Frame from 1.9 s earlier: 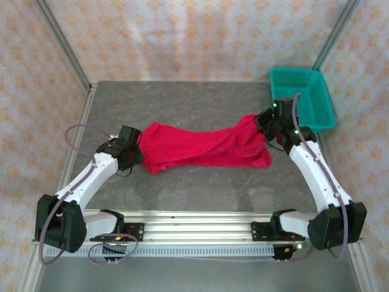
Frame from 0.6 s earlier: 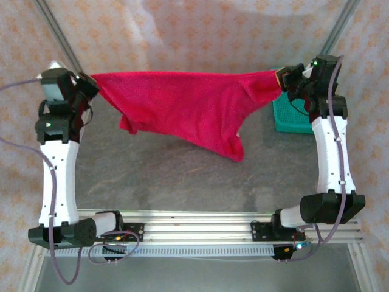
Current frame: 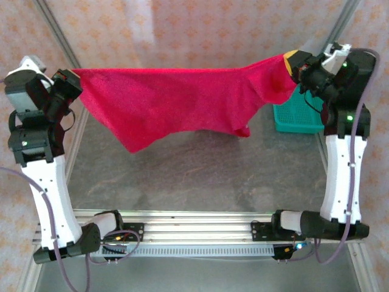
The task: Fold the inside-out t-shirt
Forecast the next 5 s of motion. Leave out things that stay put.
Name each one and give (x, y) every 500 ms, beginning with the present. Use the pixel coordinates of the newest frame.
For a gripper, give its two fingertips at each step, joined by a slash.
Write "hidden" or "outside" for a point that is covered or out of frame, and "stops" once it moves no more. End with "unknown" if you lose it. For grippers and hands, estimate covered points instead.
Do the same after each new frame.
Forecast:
red t-shirt: (183, 100) (189, 105) (191, 110) (194, 131) (202, 158) (204, 162) (200, 149) (198, 135) stops
robot's left gripper: (71, 75)/(71, 74) (89, 81)/(90, 81) (38, 72)/(38, 72) (61, 73)/(61, 72) (116, 105)/(127, 98) (136, 142)/(148, 135) (143, 133)/(153, 126) (129, 119)/(139, 112) (120, 166)/(126, 160) (127, 158)/(130, 154) (125, 162)/(132, 152)
robot's right gripper: (286, 56)/(286, 56) (282, 64)/(282, 65) (315, 57)/(315, 57) (311, 46)/(312, 47) (241, 70)/(247, 79) (225, 116)/(236, 123) (229, 125)/(239, 131) (225, 105)/(235, 111) (227, 132)/(238, 138) (220, 142)/(231, 149) (219, 141)/(229, 147)

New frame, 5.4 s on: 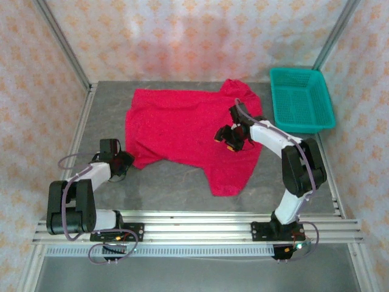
red t-shirt: (198, 132) (199, 131) (199, 128) (200, 130) (201, 131) (201, 132) (202, 136) (203, 141) (204, 144) (204, 143) (201, 137)
robot's left gripper: (128, 165)/(132, 159) (124, 146)/(124, 146) (118, 140)/(119, 140) (115, 166)/(125, 158) (145, 134)/(152, 129) (132, 123)/(137, 117) (136, 121)/(145, 115) (134, 142)/(141, 135) (114, 154)/(122, 147) (140, 136)/(149, 131) (138, 120)/(145, 114)
robot's right gripper: (218, 140)/(228, 147) (225, 145)/(233, 152) (233, 142)/(241, 149) (237, 143)/(246, 151) (222, 153)/(234, 159) (226, 170)/(237, 175) (227, 163)/(239, 168) (230, 136)/(240, 142) (233, 153)/(245, 159) (236, 131)/(247, 137) (226, 108)/(236, 114)

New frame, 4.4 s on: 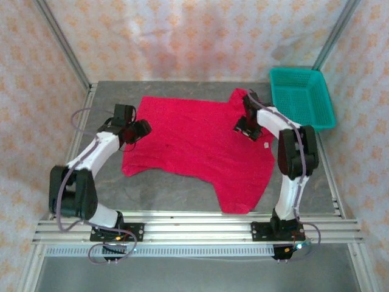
red t-shirt: (204, 144) (201, 138) (199, 132) (196, 125) stops
robot's left gripper: (138, 135)/(147, 129) (141, 124)/(148, 118) (129, 124)/(136, 117) (113, 164)/(118, 156) (116, 157)/(120, 150) (117, 157)/(120, 152) (117, 157)/(123, 148) (119, 156)/(126, 148) (122, 154)/(124, 152) (118, 131)/(118, 131) (119, 133)/(119, 132)
robot's right gripper: (238, 132)/(249, 138) (228, 113)/(239, 118) (226, 106)/(237, 112) (229, 138)/(241, 144) (230, 141)/(243, 146) (230, 140)/(242, 146) (230, 140)/(242, 146) (229, 140)/(241, 146) (229, 141)/(241, 147) (240, 166)/(252, 171) (238, 169)/(238, 169)

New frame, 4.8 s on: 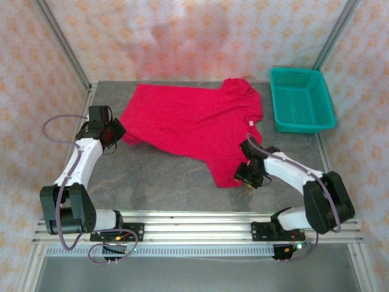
red t-shirt: (196, 124) (195, 123) (195, 122) (194, 121) (194, 121) (194, 121) (194, 121) (194, 121) (194, 121) (194, 121) (188, 113)
robot's left gripper: (119, 132)/(119, 131) (121, 130)/(121, 130) (127, 133)/(127, 133) (128, 134)/(128, 134) (128, 134)/(128, 134) (128, 134)/(128, 134) (128, 134)/(128, 134) (127, 134)/(128, 134) (127, 134)/(127, 134) (126, 136)/(127, 135) (121, 125)/(121, 125)
robot's right gripper: (238, 179)/(248, 184) (226, 141)/(230, 143) (235, 140)/(240, 142) (225, 153)/(230, 154) (211, 143)/(221, 147) (232, 148)/(238, 148) (228, 144)/(229, 144) (221, 149)/(226, 148) (220, 148)/(225, 147) (223, 144)/(224, 144) (226, 124)/(227, 124)

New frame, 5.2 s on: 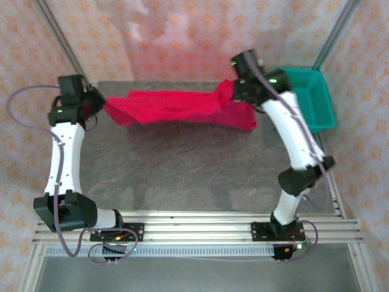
red t-shirt: (185, 108) (184, 108) (184, 113) (186, 141) (192, 156) (194, 154) (194, 152) (192, 142) (190, 131) stops
robot's left gripper: (98, 101)/(99, 101) (72, 73)/(72, 72) (13, 61)/(14, 61) (55, 61)/(55, 60) (122, 103)/(126, 99) (126, 108)/(138, 99) (138, 136)/(148, 127) (136, 115)/(145, 106) (118, 117)/(134, 104) (106, 157)/(118, 144) (110, 173)/(118, 160)
robot's right gripper: (245, 93)/(245, 93) (288, 74)/(288, 74) (353, 69)/(354, 69) (312, 52)/(312, 52) (243, 76)/(249, 77) (237, 105)/(251, 108) (236, 135)/(247, 140) (233, 112)/(244, 117) (236, 113)/(249, 119) (237, 146)/(251, 152) (240, 163)/(254, 170)

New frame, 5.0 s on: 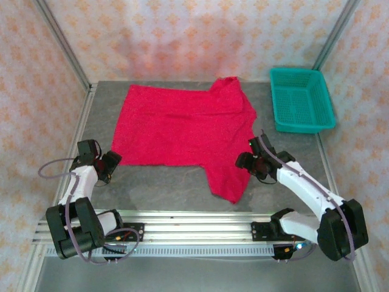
red t-shirt: (190, 131) (190, 131) (190, 131) (190, 131) (188, 132) (185, 135) (184, 137) (183, 130) (183, 128) stops
robot's left gripper: (110, 173)/(118, 160) (109, 169)/(113, 161) (111, 166)/(113, 161) (106, 159)/(106, 158) (105, 157)/(105, 157) (97, 157)/(97, 156) (101, 162)/(101, 162) (101, 148)/(102, 148) (106, 140)/(106, 139) (107, 134)/(107, 133) (107, 133)/(114, 124)
robot's right gripper: (240, 163)/(254, 170) (235, 167)/(248, 173) (230, 177)/(242, 180) (232, 196)/(242, 198) (229, 196)/(231, 197) (243, 188)/(243, 188) (245, 179)/(246, 180) (240, 132)/(241, 132) (237, 122)/(237, 122) (236, 119)/(237, 119) (231, 115)/(238, 117)

